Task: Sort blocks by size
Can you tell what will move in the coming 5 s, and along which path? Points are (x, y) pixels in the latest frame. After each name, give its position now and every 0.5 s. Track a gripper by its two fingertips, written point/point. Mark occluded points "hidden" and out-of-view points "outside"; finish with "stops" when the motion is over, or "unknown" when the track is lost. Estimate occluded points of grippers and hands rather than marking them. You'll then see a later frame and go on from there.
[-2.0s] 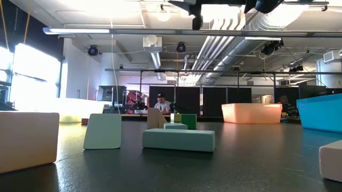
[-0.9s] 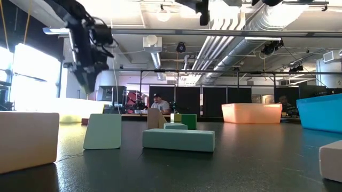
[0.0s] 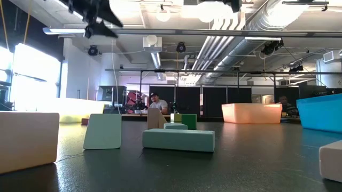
dark green cube: (189, 122) (189, 122) (189, 122) (186, 119) (162, 119) (130, 123) stops
left gripper: (118, 37)/(123, 27) (119, 31)/(121, 18) (123, 47)/(128, 35) (126, 61)/(134, 50) (127, 67)/(138, 56) (127, 68)/(138, 58) (125, 69)/(137, 62) (109, 78)/(114, 73) (112, 90)/(113, 85) (129, 102)/(130, 98) (147, 115)/(148, 111)
right gripper: outside (174, 6)/(182, 29) (180, 73)/(185, 82) (187, 119)/(190, 120) (191, 109)/(193, 111) (188, 78)/(190, 80) (186, 69)/(188, 71) (195, 71)/(197, 73) (200, 68)/(202, 70) (200, 59)/(202, 61) (201, 51)/(202, 53)

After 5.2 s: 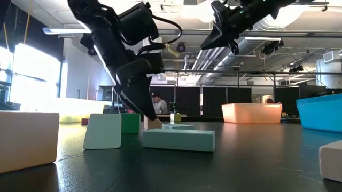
tan wooden triangular block: (151, 120) (165, 94) (173, 74) (177, 58) (177, 58) (231, 90) (238, 101) hidden hidden hidden hidden
left gripper: (154, 120)/(154, 116) (162, 93)/(166, 90) (168, 74)/(173, 71) (172, 59)/(177, 55) (171, 59)/(177, 54) (158, 75)/(165, 67) (158, 75)/(165, 66) (157, 75)/(165, 67) (158, 74)/(166, 65) (155, 64)/(162, 52) (141, 50)/(146, 31)
right gripper: (201, 47)/(203, 49) (202, 62)/(204, 65) (193, 63)/(196, 69) (178, 54)/(180, 63) (177, 54)/(181, 62) (229, 88)/(234, 90) (232, 95)/(239, 99) (217, 85)/(224, 92) (207, 78)/(213, 89) (223, 71)/(229, 87) (278, 75)/(286, 87)

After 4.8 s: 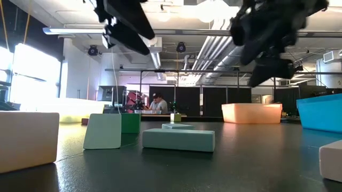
flat pale pink block: (332, 161) (332, 161) (332, 161) (332, 161) (332, 161) (323, 162) hidden hidden hidden hidden hidden
left gripper: (148, 54)/(154, 38) (130, 44)/(133, 21) (122, 41)/(126, 15) (128, 46)/(134, 24) (109, 35)/(110, 4) (111, 35)/(113, 5) (116, 36)/(120, 10) (119, 37)/(124, 12) (119, 36)/(122, 11) (118, 35)/(121, 9) (103, 48)/(109, 26)
right gripper: (243, 64)/(250, 86) (331, 92)/(341, 88) (341, 128)/(341, 115) (258, 75)/(283, 59) (268, 132)/(341, 120) (293, 165)/(341, 160) (320, 122)/(341, 120) (316, 88)/(321, 92) (264, 69)/(269, 81) (213, 49)/(217, 71) (183, 75)/(196, 91)

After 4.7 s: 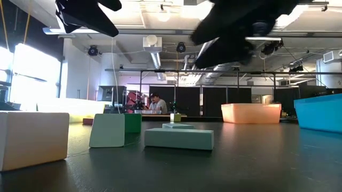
dark green cube: (132, 123) (132, 123) (132, 123) (132, 123) (133, 123) (135, 123) (137, 123) (142, 124) (143, 124) (143, 124) (128, 100)
flat light teal triangular block: (177, 127) (177, 127) (178, 127) (182, 127) (185, 126) stops
left gripper: (118, 35)/(121, 9) (94, 56)/(102, 38) (84, 64)/(94, 50) (100, 66)/(109, 55) (127, 83)/(135, 77) (125, 128)/(129, 120) (126, 137)/(129, 128) (128, 116)/(130, 110) (147, 104)/(149, 100) (143, 123)/(145, 119) (126, 105)/(128, 100)
right gripper: (192, 42)/(196, 67) (177, 96)/(195, 108) (175, 121)/(197, 126) (180, 103)/(198, 108) (189, 60)/(201, 67) (209, 39)/(219, 44) (212, 35)/(222, 40) (217, 36)/(227, 41) (224, 45)/(234, 46) (224, 46)/(234, 47) (220, 46)/(231, 47)

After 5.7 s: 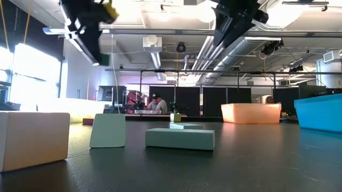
dark green cube: (103, 60) (91, 78) hidden hidden hidden hidden hidden hidden hidden hidden hidden
left gripper: (102, 65)/(100, 59) (90, 82)/(84, 79) (87, 85)/(79, 84) (111, 78)/(107, 79) (107, 57)/(104, 58) (71, 38)/(66, 35) (28, 51)/(19, 46) (4, 86)/(0, 81) (0, 111)/(0, 103) (0, 117)/(0, 107) outside
right gripper: (215, 46)/(224, 47) (213, 57)/(217, 57) (203, 66)/(206, 66) (182, 55)/(187, 62) (166, 58)/(176, 67) (182, 41)/(189, 51) (210, 52)/(213, 59) (230, 60)/(234, 68) (232, 57)/(237, 67) (224, 53)/(231, 63) (219, 51)/(227, 62)

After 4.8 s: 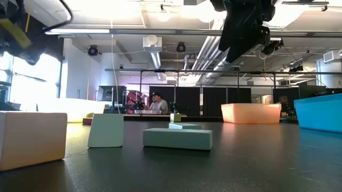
red block: hidden hidden hidden hidden hidden (105, 37) (142, 33) (170, 12) (171, 5) (206, 8) (252, 15)
left gripper: outside outside outside outside outside (98, 48)/(105, 31) (134, 43)/(143, 29) (164, 27)/(175, 5) (164, 20)/(172, 1) (160, 31)/(164, 11) (154, 49)/(155, 26)
right gripper: (220, 51)/(228, 62) (217, 51)/(226, 61) (217, 51)/(226, 61) (217, 51)/(226, 62) (202, 49)/(209, 58) (177, 40)/(182, 47) (161, 11)/(163, 20) (174, 1)/(165, 28) (174, 0)/(166, 20) (209, 2)/(204, 19) (256, 5)/(254, 22)

